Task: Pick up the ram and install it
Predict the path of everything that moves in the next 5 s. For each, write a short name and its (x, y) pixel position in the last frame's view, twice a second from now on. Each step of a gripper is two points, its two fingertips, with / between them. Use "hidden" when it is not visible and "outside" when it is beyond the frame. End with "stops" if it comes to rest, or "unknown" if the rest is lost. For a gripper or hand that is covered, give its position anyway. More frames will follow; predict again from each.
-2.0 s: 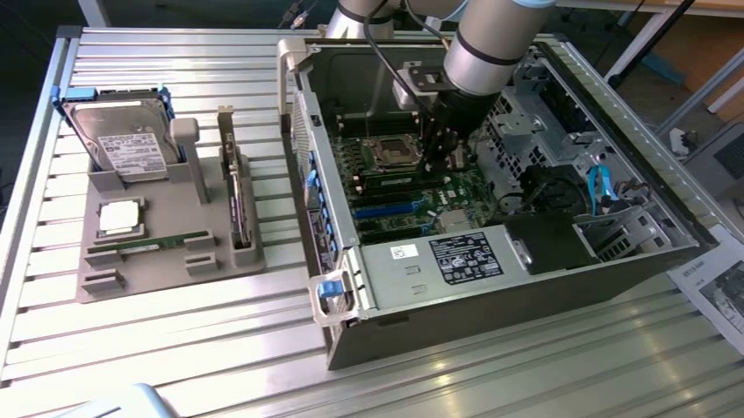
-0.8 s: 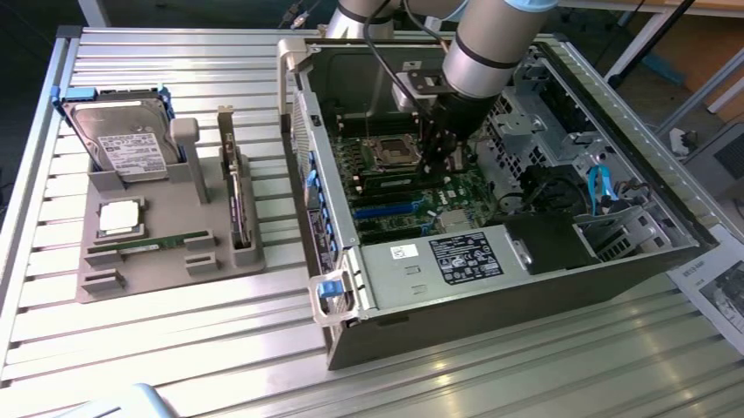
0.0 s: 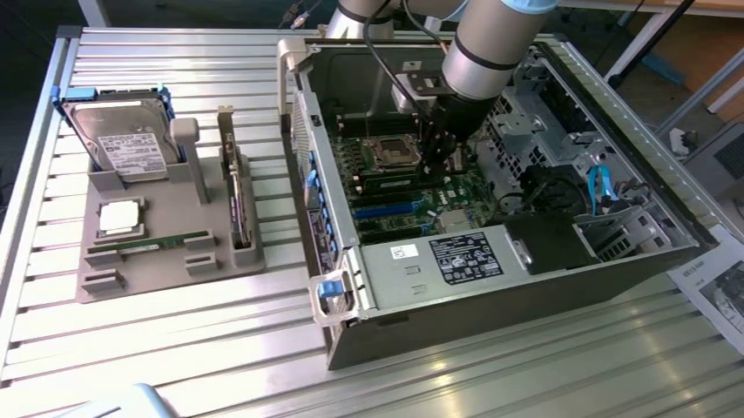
black robot gripper: (423, 179)/(420, 171) (424, 177)/(421, 169) (425, 176)/(421, 167) (426, 175)/(422, 166) (426, 173)/(423, 164) (432, 163)/(428, 154) (440, 147)/(436, 138) (445, 138)/(439, 129) (448, 132)/(442, 123) stops

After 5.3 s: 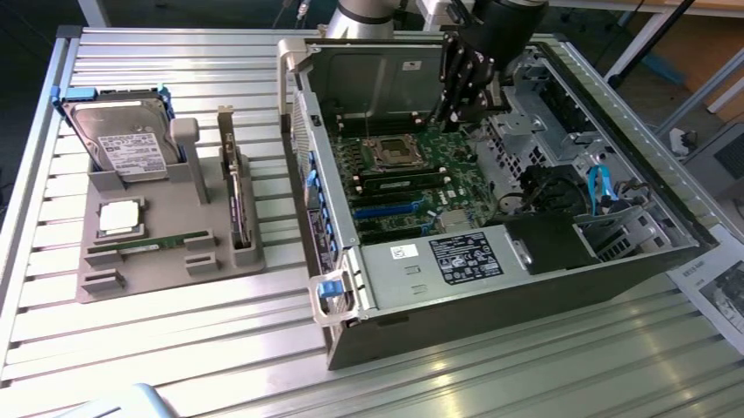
black robot gripper: (449, 129)/(443, 120) (448, 128)/(444, 121) (447, 126)/(445, 122) (446, 125)/(445, 123) (446, 125)/(445, 123) (450, 125)/(449, 122) (458, 124)/(457, 122) (473, 124)/(471, 122) stops

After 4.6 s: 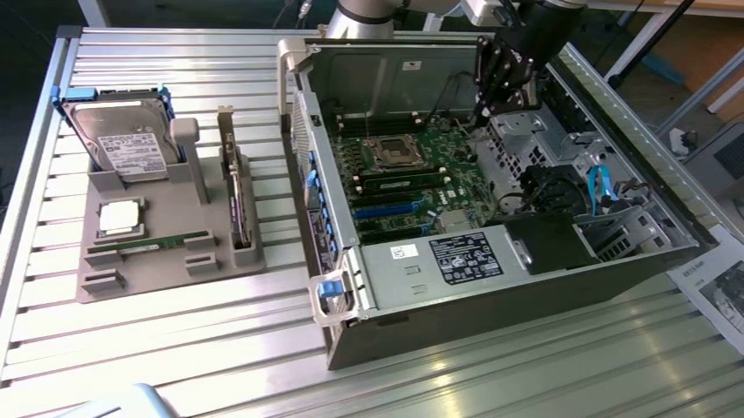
black robot gripper: (479, 124)/(478, 122) (477, 127)/(476, 124) (476, 129)/(475, 126) (474, 131)/(473, 129) (473, 134)/(471, 131) (471, 136)/(470, 134) (470, 139)/(469, 137) (469, 141)/(467, 139) (467, 144)/(466, 142) (464, 148)/(463, 146) (461, 153)/(460, 150)

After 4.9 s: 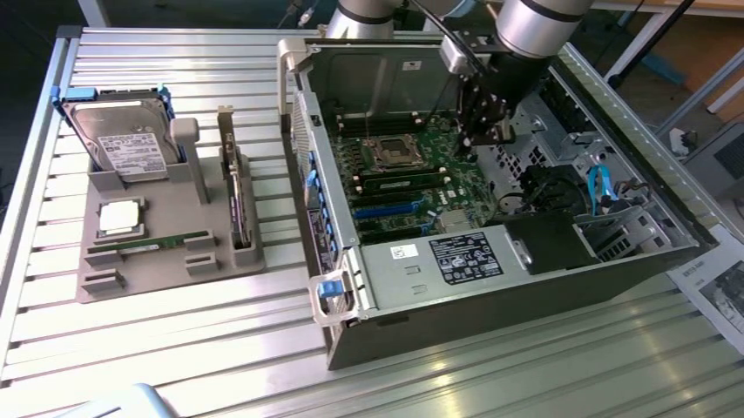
black robot gripper: (462, 152)/(460, 150) (459, 156)/(458, 153) (456, 159)/(455, 157) (454, 163)/(453, 160) (451, 167)/(450, 164) (448, 171)/(447, 169) stops

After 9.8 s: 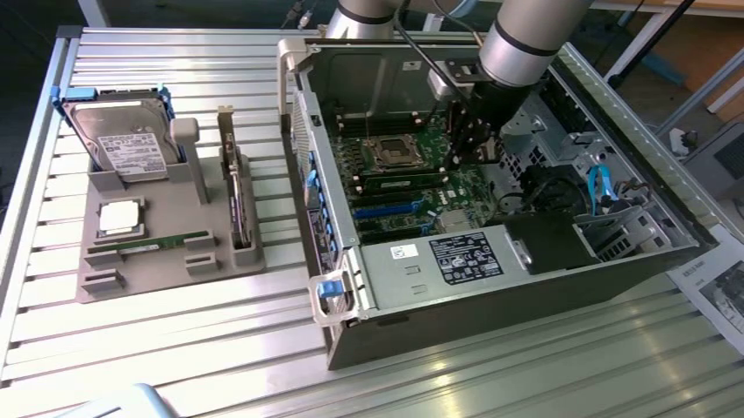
black robot gripper: (451, 170)/(450, 167) (446, 170)/(445, 168) (440, 170)/(439, 168) (434, 171)/(433, 168) (425, 171)/(424, 169) (417, 172)/(415, 170) (409, 173)/(408, 171) (404, 175)/(403, 172) stops

